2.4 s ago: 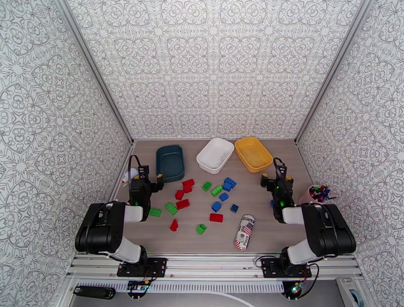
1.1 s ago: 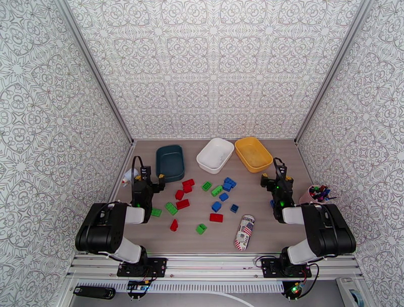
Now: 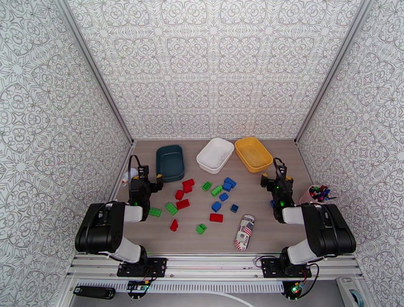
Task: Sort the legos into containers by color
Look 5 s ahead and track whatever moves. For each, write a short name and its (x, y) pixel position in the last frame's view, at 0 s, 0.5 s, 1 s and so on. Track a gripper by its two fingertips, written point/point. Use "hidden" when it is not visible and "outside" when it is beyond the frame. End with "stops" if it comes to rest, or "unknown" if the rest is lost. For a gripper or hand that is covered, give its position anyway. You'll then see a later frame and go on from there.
dark blue lego brick: (276, 203) (276, 203) (276, 203) (276, 203) (275, 203) (266, 202) (260, 201) (260, 200) (257, 192) (257, 164) (250, 158)
left gripper: (136, 178)/(159, 176) (127, 173)/(152, 168) (134, 169)/(159, 172) (161, 181)/(182, 188) (194, 203)/(206, 205) (194, 202)/(205, 203) (193, 202)/(204, 203) (193, 201)/(204, 201) (198, 191)/(209, 191) (213, 179)/(223, 179) (208, 182)/(219, 181)
right gripper: (264, 175)/(288, 178) (273, 167)/(297, 173) (271, 175)/(293, 181) (266, 189)/(284, 194) (266, 196)/(280, 203) (257, 195)/(271, 200) (253, 195)/(265, 200) (256, 197)/(264, 200) (253, 190)/(261, 192) (255, 161)/(262, 165) (255, 150)/(264, 156)

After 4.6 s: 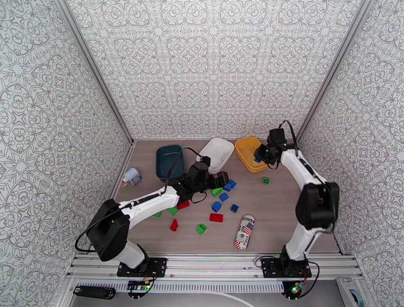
dark blue lego brick: (258, 158) (249, 158) (247, 157) (247, 157) (247, 157) (247, 157) (247, 157) hidden (247, 156) hidden hidden
small blue lego brick: (234, 208) (234, 208) (234, 208) (234, 208) hidden hidden (231, 207) hidden (254, 159) hidden hidden
left gripper: (216, 177)/(227, 176) (206, 183)/(217, 183) (190, 192)/(200, 191) (191, 200)/(201, 200) (191, 200)/(201, 200) (189, 201)/(199, 201) (194, 198)/(204, 197) (213, 184)/(224, 183) (216, 179)/(227, 179) (204, 183)/(215, 182) (187, 193)/(198, 191)
right gripper: (255, 155)/(262, 159) (254, 149)/(265, 155) (242, 173)/(254, 176) (232, 203)/(244, 205) (226, 211)/(239, 211) (224, 208)/(235, 209) (230, 203)/(238, 203) (243, 180)/(251, 182) (251, 161)/(259, 164) (240, 168)/(250, 172) (221, 192)/(233, 193)

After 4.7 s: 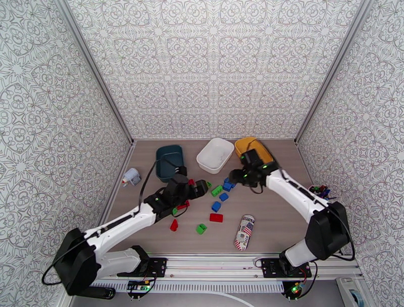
blue lego block: (217, 207) (217, 207) (215, 206) (213, 205) (213, 204) hidden (259, 160) (261, 163) hidden (262, 163) (262, 163)
left gripper: (195, 186)/(206, 185) (182, 197)/(193, 195) (177, 201)/(187, 199) (178, 201)/(188, 200) (186, 202)/(196, 201) (214, 185)/(225, 184) (229, 174)/(240, 174) (208, 187)/(218, 186) (191, 194)/(201, 192) (189, 197)/(199, 196) (188, 197)/(198, 196)
right gripper: (230, 179)/(242, 181) (214, 200)/(227, 201) (206, 208)/(220, 208) (205, 206)/(218, 206) (212, 201)/(222, 202) (236, 176)/(245, 179) (255, 154)/(263, 158) (245, 160)/(256, 164) (225, 185)/(236, 187) (219, 199)/(230, 198) (218, 199)/(228, 198)

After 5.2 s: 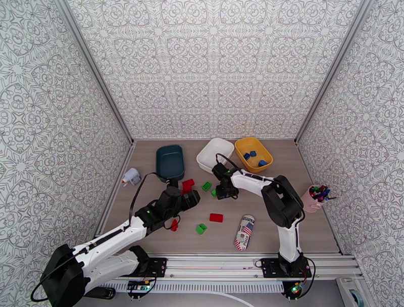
small blue lego brick: (223, 196) (235, 189) (246, 183) (258, 162) hidden hidden (254, 159) stops
left gripper: (188, 197)/(198, 196) (203, 188)/(213, 187) (217, 179)/(228, 178) (230, 166)/(241, 166) (218, 173)/(229, 172) (200, 185)/(211, 184) (192, 194)/(202, 193) (189, 198)/(199, 197) stops
right gripper: (218, 197)/(227, 196) (230, 189)/(239, 190) (242, 180)/(250, 184) (254, 159)/(262, 163) (244, 163)/(252, 167) (229, 176)/(238, 178) (224, 184)/(233, 187) stops

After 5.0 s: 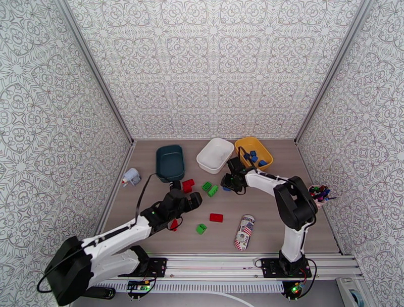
blue lego block: (227, 187) (231, 184) (246, 166) (256, 155) hidden hidden hidden hidden hidden hidden hidden
long blue lego brick: hidden hidden hidden (230, 181) (230, 181) (230, 181) (231, 181) (232, 180) (233, 179) (239, 174) (249, 166)
left gripper: (190, 198)/(200, 197) (212, 183)/(223, 183) (222, 172)/(232, 172) (222, 169)/(233, 169) (211, 178)/(221, 178) (199, 188)/(209, 187) (194, 192)/(205, 191) (192, 194)/(202, 193) (192, 195)/(202, 194) (201, 188)/(211, 187) (216, 177)/(227, 176)
right gripper: (222, 184)/(231, 189) (227, 181)/(235, 186) (242, 163)/(251, 168) (248, 156)/(256, 160) (238, 165)/(247, 169) (228, 175)/(238, 177) (226, 177)/(236, 179) (225, 178)/(237, 179) (228, 178)/(237, 178) (235, 172)/(243, 173) (246, 159)/(255, 162)

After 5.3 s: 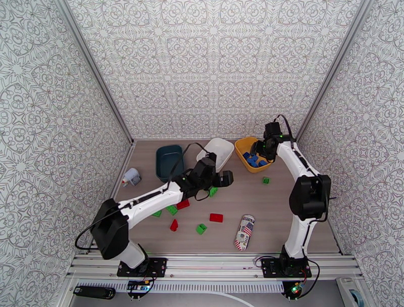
long green lego brick: (213, 191) (213, 191) (213, 191) (213, 191) (213, 191) (213, 191) (213, 191) hidden (222, 159) stops
left gripper: (221, 176)/(232, 176) (203, 192)/(213, 191) (196, 198)/(207, 197) (203, 198)/(212, 198) (209, 193)/(219, 194) (210, 191)/(219, 192) (210, 185)/(218, 187) (211, 154)/(218, 155) (209, 161)/(219, 162) (206, 170)/(216, 172) (204, 179)/(214, 181)
right gripper: (251, 152)/(261, 156) (239, 166)/(249, 168) (225, 184)/(236, 186) (231, 194)/(241, 196) (234, 199)/(245, 201) (236, 201)/(246, 203) (236, 200)/(247, 202) (235, 198)/(245, 199) (233, 197)/(244, 199) (230, 199)/(241, 201) (228, 201)/(239, 203)

